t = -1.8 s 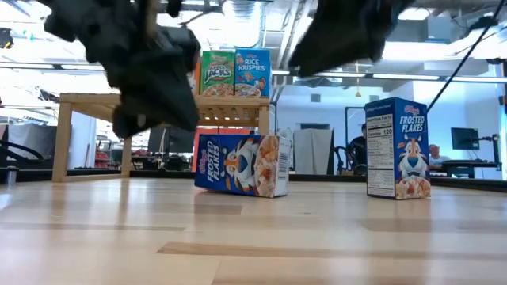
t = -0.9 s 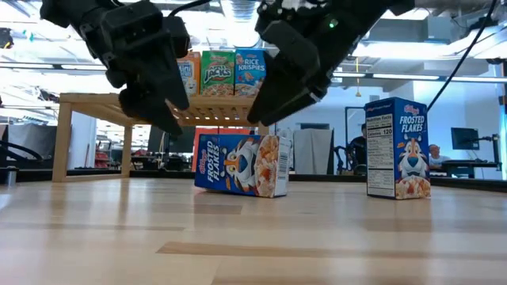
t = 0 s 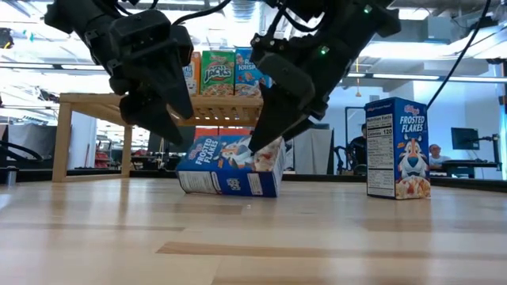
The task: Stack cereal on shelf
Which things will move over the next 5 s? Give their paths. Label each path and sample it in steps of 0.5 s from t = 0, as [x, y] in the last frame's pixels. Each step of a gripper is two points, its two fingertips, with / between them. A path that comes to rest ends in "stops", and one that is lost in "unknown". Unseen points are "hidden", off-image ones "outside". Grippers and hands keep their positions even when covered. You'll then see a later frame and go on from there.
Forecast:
blue Frosted Flakes cereal box: [231, 165] [231, 164] [230, 164] [235, 169] [240, 174] [238, 177] [237, 180] [214, 181] [197, 181] [188, 182] [187, 183]
robot's left gripper: [185, 138]/[193, 113] [187, 138]/[200, 114] [188, 157]/[205, 142] [180, 182]/[198, 174] [183, 178]/[203, 171] [188, 134]/[208, 122] [194, 167]/[207, 163] [174, 159]/[180, 156] [154, 151]/[154, 151] [166, 121]/[166, 121] [160, 166]/[160, 166]
robot's right gripper: [250, 152]/[265, 152] [257, 148]/[265, 143] [255, 149]/[262, 143] [251, 145]/[265, 143] [245, 140]/[264, 143] [246, 144]/[265, 146] [251, 147]/[269, 149] [252, 145]/[270, 147] [244, 140]/[262, 141] [238, 133]/[256, 137] [239, 134]/[257, 137]

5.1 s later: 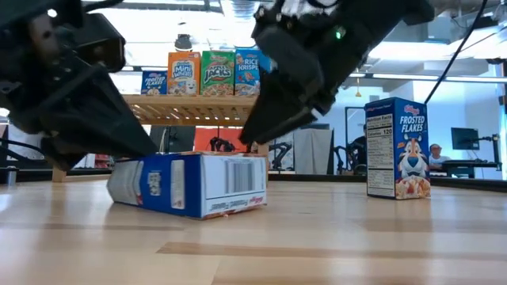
blue Frosted Flakes cereal box: [186, 183] [176, 183] [175, 183] [174, 182] [173, 182] [163, 180] [154, 179] stops
robot's left gripper: [151, 168]/[151, 168] [145, 152]/[145, 152] [164, 133]/[164, 133] [152, 148]/[152, 148] [156, 141]/[156, 141] [145, 155]/[145, 155] [126, 162]/[126, 162] [127, 160]/[127, 160] [134, 146]/[134, 146] [155, 108]/[155, 108] [153, 154]/[153, 154]
robot's right gripper: [240, 138]/[258, 141] [242, 158]/[259, 156] [240, 156]/[257, 154] [240, 156]/[258, 154] [240, 156]/[258, 154] [241, 157]/[258, 157] [213, 126]/[234, 134] [192, 115]/[216, 136] [197, 125]/[222, 147] [196, 125]/[222, 145] [201, 131]/[226, 150]

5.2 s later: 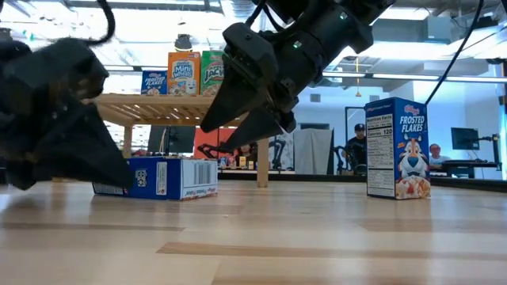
blue Frosted Flakes cereal box: [155, 178] [153, 178] [149, 179] [145, 179] [142, 179] [139, 180] [139, 180] [141, 180] [151, 181] [160, 181] [164, 181]
robot's left gripper: [140, 174]/[140, 174] [163, 140]/[163, 140] [150, 152]/[150, 152] [150, 132]/[150, 132] [151, 117]/[151, 117] [134, 133]/[134, 133] [126, 134]/[126, 134] [122, 140]/[122, 140] [103, 187]/[103, 187] [98, 208]/[98, 208] [110, 202]/[110, 202]
robot's right gripper: [202, 131]/[226, 150] [201, 130]/[226, 148] [202, 131]/[226, 149] [200, 129]/[225, 147] [201, 130]/[226, 148] [202, 131]/[226, 149] [202, 131]/[226, 149] [202, 131]/[227, 149] [202, 132]/[227, 148] [193, 112]/[220, 137] [211, 131]/[219, 138]

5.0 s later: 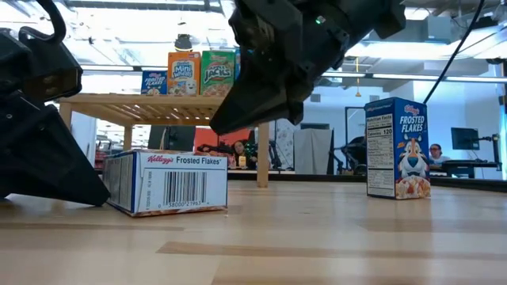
blue Frosted Flakes cereal box: [164, 181] [168, 181] [184, 182] [196, 180] [216, 165] [221, 166] [214, 177] [212, 178] [205, 171] [203, 165] [204, 164]
robot's left gripper: [110, 202]/[110, 202] [112, 201]/[112, 201] [111, 202]/[111, 202] [112, 200]/[112, 200] [114, 198]/[114, 198] [117, 188]/[117, 188] [178, 111]/[178, 111] [195, 145]/[195, 145] [179, 157]/[179, 157] [170, 171]/[170, 171] [174, 160]/[174, 160]
robot's right gripper: [211, 131]/[219, 138] [198, 144]/[198, 144] [191, 175]/[191, 175] [202, 139]/[202, 139] [239, 170]/[240, 171] [268, 202]/[269, 202] [266, 200]/[267, 200] [266, 201]/[267, 201] [259, 195]/[260, 195] [230, 170]/[231, 170] [232, 177]/[234, 178]

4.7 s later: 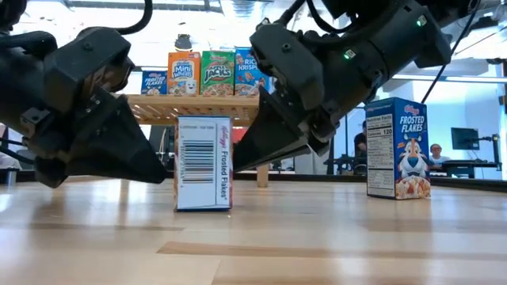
blue Frosted Flakes cereal box: [204, 164] [204, 164] [204, 164] [197, 164] [164, 163] [162, 164] [162, 164] [163, 164] [170, 163] [172, 146] [146, 58]
robot's left gripper: [172, 169]/[172, 169] [172, 141]/[172, 141] [157, 104]/[155, 87] [125, 90]/[108, 77] [105, 87]/[80, 81] [104, 89]/[80, 84] [99, 91]/[75, 84] [99, 91]/[75, 84] [99, 92]/[76, 83] [103, 89]/[81, 79] [118, 26]/outside
robot's right gripper: [227, 170]/[229, 170] [242, 189]/[248, 191] [282, 120]/[296, 142] [177, 97]/[228, 127] [135, 95]/[193, 123] [145, 107]/[202, 133] [149, 109]/[205, 134] [141, 100]/[198, 127] [126, 128]/[189, 155] [146, 145]/[197, 163] [140, 75]/[164, 89]

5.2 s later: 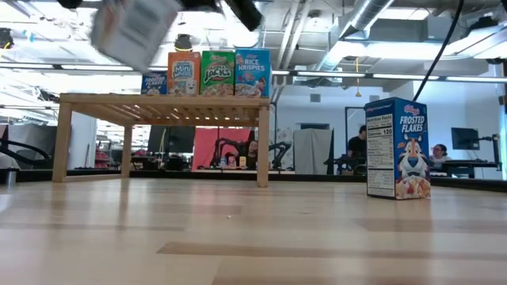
blue Frosted Flakes cereal box: [136, 23] [100, 2] [93, 0] [84, 0] hidden [139, 0] [153, 6] [154, 26] [147, 46] [140, 65] [147, 73]
robot's left gripper: outside outside outside outside outside outside outside [162, 4]/[162, 2] [157, 23]/[156, 22] [151, 48]/[149, 46] [157, 62]/[154, 60]
robot's right gripper: [132, 25]/[155, 43] outside/[116, 9] outside outside outside outside outside outside [335, 17]/[334, 30] [328, 31]/[327, 40] [327, 33]/[325, 41]

